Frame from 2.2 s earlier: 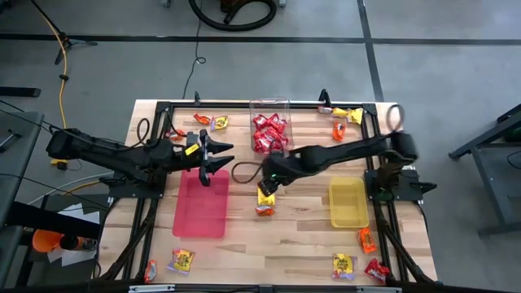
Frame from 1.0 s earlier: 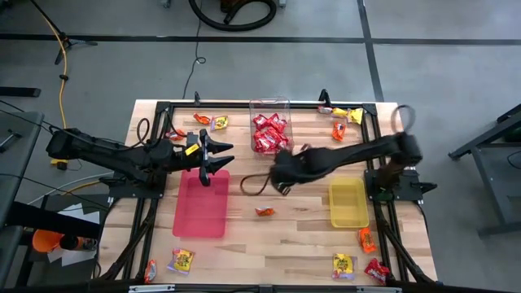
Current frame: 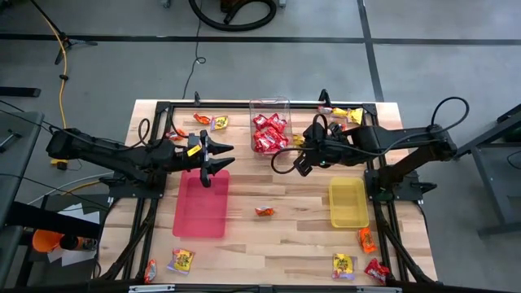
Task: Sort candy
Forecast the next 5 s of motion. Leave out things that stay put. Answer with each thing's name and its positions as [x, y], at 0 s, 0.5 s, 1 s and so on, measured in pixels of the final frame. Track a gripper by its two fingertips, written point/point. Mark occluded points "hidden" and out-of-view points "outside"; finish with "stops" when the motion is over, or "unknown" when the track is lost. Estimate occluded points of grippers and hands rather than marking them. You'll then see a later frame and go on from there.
yellow candy packet: [300, 141] [305, 148] [289, 156] [240, 184] [219, 191] [217, 201] [212, 209] stops
robot's right gripper: [302, 145]/[302, 145] [309, 150]/[309, 150] [292, 159]/[292, 159] [235, 179]/[235, 179] [218, 188]/[218, 188] [217, 200]/[217, 200] [213, 209]/[213, 207] [220, 213]/[220, 200] [267, 181]/[266, 167] [304, 162]/[310, 149] [302, 160]/[307, 150]

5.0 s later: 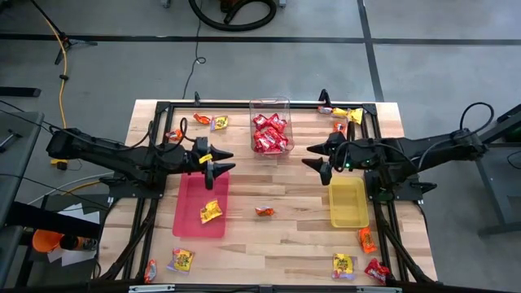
yellow candy packet: [219, 123] [219, 123] hidden [217, 125] [216, 128] [213, 131] [212, 134] hidden hidden [213, 138] [218, 163]
robot's left gripper: [233, 156]/[235, 165] [224, 137]/[230, 144] [214, 121]/[221, 125] [217, 123]/[223, 128] [219, 131]/[219, 132] [222, 127]/[222, 127] [211, 128]/[214, 130] [209, 136]/[215, 140] [215, 126]/[215, 126] [213, 136]/[213, 136] [218, 168]/[218, 168]

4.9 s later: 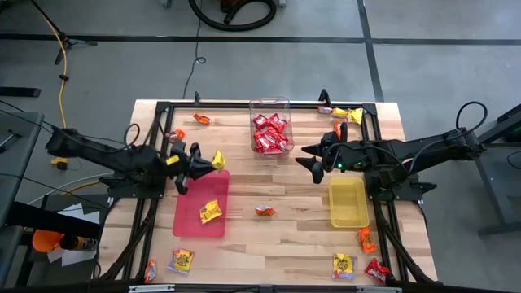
yellow candy packet: [218, 161] [220, 174] [203, 196] [199, 204] [194, 206] stops
yellow candy packet: [344, 266] [344, 266] [344, 266] [344, 266] [344, 266] [344, 266] [344, 266] [344, 266] [345, 259] [312, 229] [279, 199]
robot's left gripper: [218, 166]/[218, 166] [218, 178]/[218, 178] [195, 200]/[195, 200] [199, 200]/[200, 209] [239, 160]/[240, 173] [244, 158]/[245, 168] [244, 155]/[246, 165] [244, 155]/[246, 165] [243, 153]/[244, 163] [235, 145]/[236, 156] [239, 153]/[238, 164]
robot's right gripper: [296, 159]/[301, 150] [296, 159]/[301, 150] [296, 159]/[301, 150] [296, 159]/[301, 150] [295, 169]/[297, 159] [299, 187]/[299, 178] [327, 258]/[334, 249] [340, 268]/[350, 259] [344, 256]/[346, 254] [303, 205]/[303, 204] [259, 175]/[259, 175]

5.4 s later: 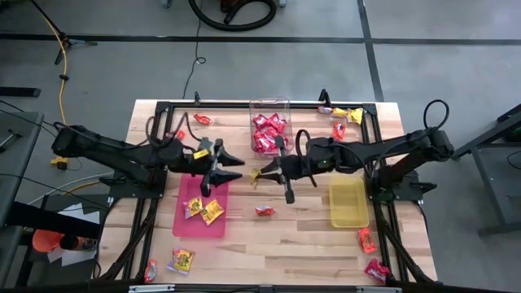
yellow candy packet: [255, 177] [254, 176] [254, 176] [254, 175] [254, 169] [246, 166] [213, 178] [201, 187] [196, 191] [199, 188] [199, 187]
robot's left gripper: [245, 164]/[242, 174] [254, 169]/[251, 180] [252, 173]/[246, 185] [257, 173]/[252, 184] [256, 172]/[256, 173] [252, 164]/[252, 165] [203, 185]/[203, 185] [197, 190]/[198, 196] [199, 183]/[200, 194] [210, 154]/[213, 167] [210, 147]/[214, 160]
robot's right gripper: [254, 175]/[254, 175] [254, 176]/[254, 176] [253, 174]/[253, 174] [253, 173]/[253, 173] [253, 173]/[253, 169] [274, 167]/[273, 150] [287, 160]/[289, 144] [286, 162]/[288, 146] [285, 162]/[288, 146] [302, 142]/[312, 131] [331, 109]/[343, 104]

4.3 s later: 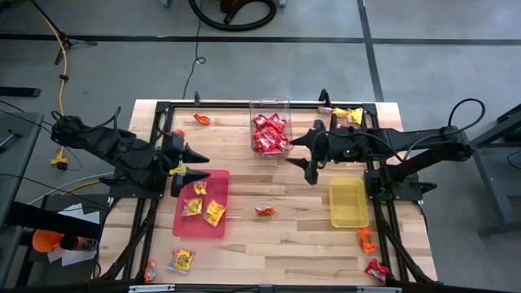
yellow candy packet: [340, 112] hidden [340, 113] [339, 114] hidden hidden [270, 169] [263, 175] [254, 172] [225, 179] [197, 200]
orange wrapped candy: [325, 110] hidden hidden hidden [317, 117] stops
robot's left gripper: [209, 161]/[210, 174] [210, 147]/[214, 160] [210, 147]/[214, 160] [210, 147]/[214, 160] [209, 141]/[214, 154] [237, 153]/[238, 165] [260, 161]/[258, 176] [260, 170]/[258, 181] [256, 174]/[256, 175] [215, 177]/[215, 177] [192, 200]/[193, 200]
robot's right gripper: [286, 158]/[290, 143] [324, 115]/[336, 109] [332, 114]/[344, 111] [334, 116]/[340, 114] [335, 101]/[336, 101] [300, 143]/[300, 143] [267, 173]/[267, 173] [265, 174]/[265, 174] [268, 177]/[266, 166] [284, 160]/[284, 145] [284, 161]/[285, 146]

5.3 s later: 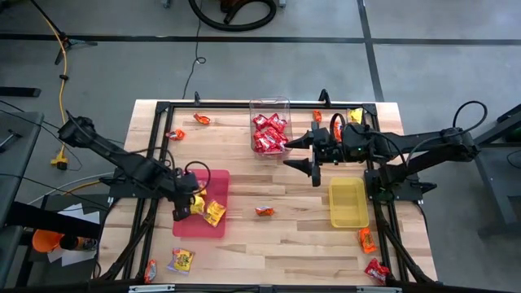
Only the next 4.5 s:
yellow candy packet: [181, 260] [182, 261] [184, 262] [188, 259] [189, 251] [203, 212] [230, 163] [220, 176] [203, 188] [216, 190]
robot's left gripper: [190, 198]/[192, 204] [188, 213]/[189, 222] [161, 253]/[169, 261] [170, 252]/[179, 259] [175, 257]/[175, 257] [201, 197]/[201, 197] [225, 158]/[225, 158] [210, 169]/[210, 169] [196, 184]/[197, 187] [217, 161]/[217, 172]
robot's right gripper: [284, 162]/[285, 147] [284, 162]/[285, 147] [286, 167]/[288, 152] [287, 167]/[288, 152] [286, 163]/[288, 148] [285, 160]/[287, 146] [283, 159]/[283, 146] [284, 161]/[283, 148] [283, 158]/[284, 145] [277, 143]/[282, 135]

